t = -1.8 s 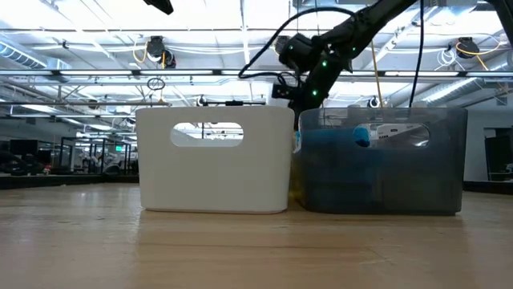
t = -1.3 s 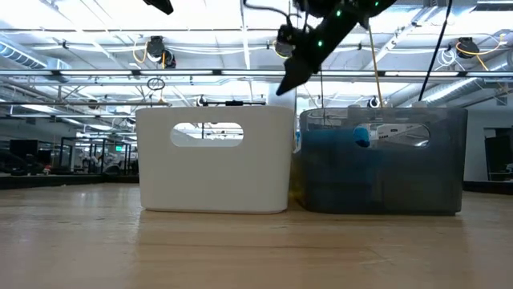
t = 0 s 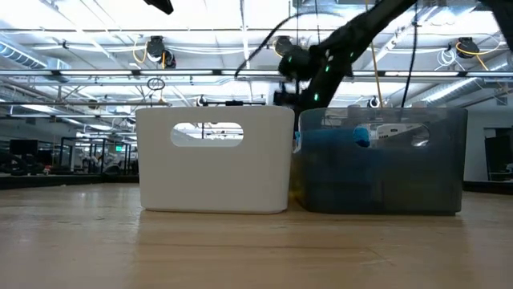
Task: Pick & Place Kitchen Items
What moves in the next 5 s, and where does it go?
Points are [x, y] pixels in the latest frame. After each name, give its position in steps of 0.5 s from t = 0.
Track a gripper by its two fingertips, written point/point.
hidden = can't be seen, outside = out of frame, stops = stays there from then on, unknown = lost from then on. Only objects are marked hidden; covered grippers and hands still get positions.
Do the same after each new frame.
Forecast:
robot's left gripper: [172, 15]/[169, 11] [172, 15]/[169, 11] [172, 15]/[169, 11] [173, 15]/[169, 11] [173, 15]/[169, 11] [179, 10]/[176, 5] [171, 6]/[168, 1] [153, 47]/[152, 44] [155, 59]/[155, 57] [157, 58]/[157, 55] [157, 56]/[157, 53]
robot's right gripper: [286, 155]/[286, 155] [284, 118]/[284, 118] [303, 176]/[303, 176] [299, 131]/[299, 131] [324, 67]/[324, 67] [357, 63]/[357, 63] [394, 67]/[394, 67] [388, 113]/[388, 113] [398, 166]/[399, 166] [381, 158]/[387, 160] [364, 166]/[376, 163]

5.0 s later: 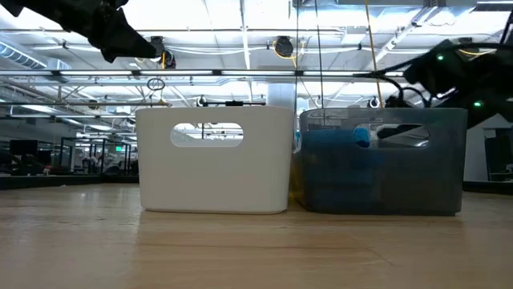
white bottle labelled CLEAR: [398, 157] [398, 157] [398, 157] [398, 157] [398, 157] [398, 157] [398, 157] [398, 157] [398, 157] [398, 152] [393, 131]
robot's right gripper: [364, 166]/[376, 163] [340, 160]/[351, 162] [338, 161]/[346, 161] [337, 138]/[344, 138] [353, 119]/[358, 121] [442, 152]/[449, 151] [430, 116]/[434, 118] [366, 3]/[369, 7] [420, 76]/[435, 70] [412, 102]/[426, 99] [412, 112]/[422, 112]

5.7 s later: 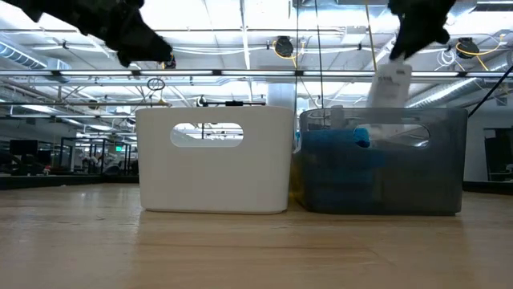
white bottle labelled CLEAR: [387, 100] [335, 72] [282, 43] [269, 31] [264, 22] [255, 14] [245, 6] [244, 6] [243, 12] [242, 21] [241, 28]
robot's left gripper: [172, 59]/[172, 51] [229, 56]/[226, 34] [266, 51]/[262, 33] [266, 51]/[265, 40] [267, 22]/[266, 19] [243, 5]/[241, 2] [245, 9]/[243, 5] [245, 6]/[244, 3] [240, 21]/[234, 5] outside [243, 6]/outside
robot's right gripper: [390, 62]/[393, 64] outside/[346, 4] outside/[303, 6] outside outside [295, 24]/[296, 33] [235, 22]/[239, 42] [223, 39]/[227, 49] [227, 55]/[229, 60] [229, 70]/[231, 74] [230, 75]/[232, 79]

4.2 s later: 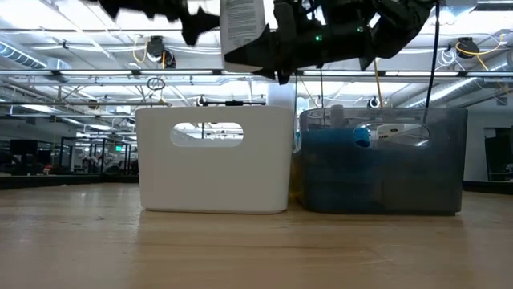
white bottle labelled CLEAR: [242, 16] [242, 24] [241, 28] [235, 28] [225, 43] [221, 78] [219, 104] [219, 118] [221, 127] stops
robot's left gripper: [229, 22]/outside [237, 9]/outside outside outside outside [229, 31]/[227, 24] [224, 60]/[223, 54] [230, 77]/[229, 71] [232, 68]/[230, 59] [227, 38]/[227, 28] [220, 48]/[220, 37]
robot's right gripper: [228, 64]/[230, 68] [229, 70]/[231, 74] [230, 75]/[232, 79] [230, 75]/[232, 79] [261, 64]/[265, 74] [275, 58]/[278, 71] [272, 54]/[276, 66] [272, 54]/[275, 66] [278, 51]/[281, 63] [319, 69]/[330, 71] [372, 92]/[392, 88]

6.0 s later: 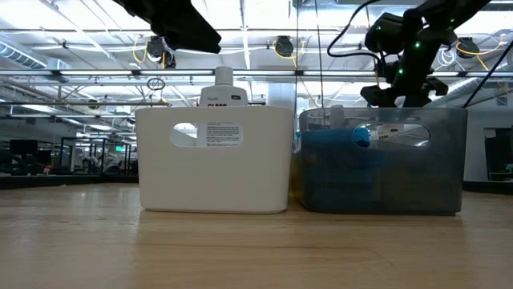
second white bottle: [390, 157] [388, 155] [364, 120] hidden hidden hidden hidden hidden hidden hidden hidden
robot's left gripper: [220, 50]/[220, 40] [220, 50]/[220, 40] [220, 50]/[221, 40] [222, 47]/[223, 36] [226, 43]/[228, 31] [233, 52]/[235, 41] [232, 57]/[234, 47] stops
robot's right gripper: [382, 121]/[397, 118] [383, 121]/[391, 119] [362, 96]/[366, 96] [342, 8]/[344, 11] outside/[324, 0] [303, 30]/[303, 31] [300, 62]/[304, 66] [331, 107]/[346, 114] [325, 126]/[346, 133] [332, 131]/[341, 134] [329, 108]/[336, 112]

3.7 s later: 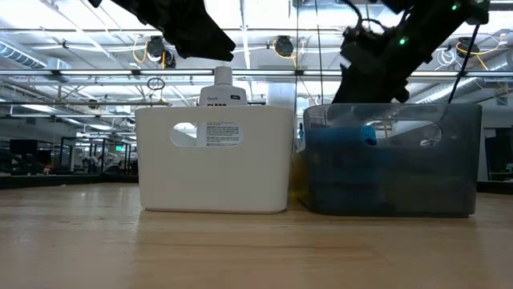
second white bottle: hidden hidden hidden hidden [297, 43] hidden hidden hidden [247, 2] [228, 14] [226, 11]
robot's left gripper: [232, 57]/[234, 47] [232, 57]/[234, 47] [232, 57]/[234, 47] [232, 57]/[234, 47] [250, 7]/outside outside outside outside outside outside outside
robot's right gripper: [328, 119]/[345, 123] [328, 129]/[345, 135] [332, 130]/[339, 133] [327, 86]/[333, 91] outside outside outside outside outside/[265, 1] outside/[281, 9] [242, 25]/[246, 43]

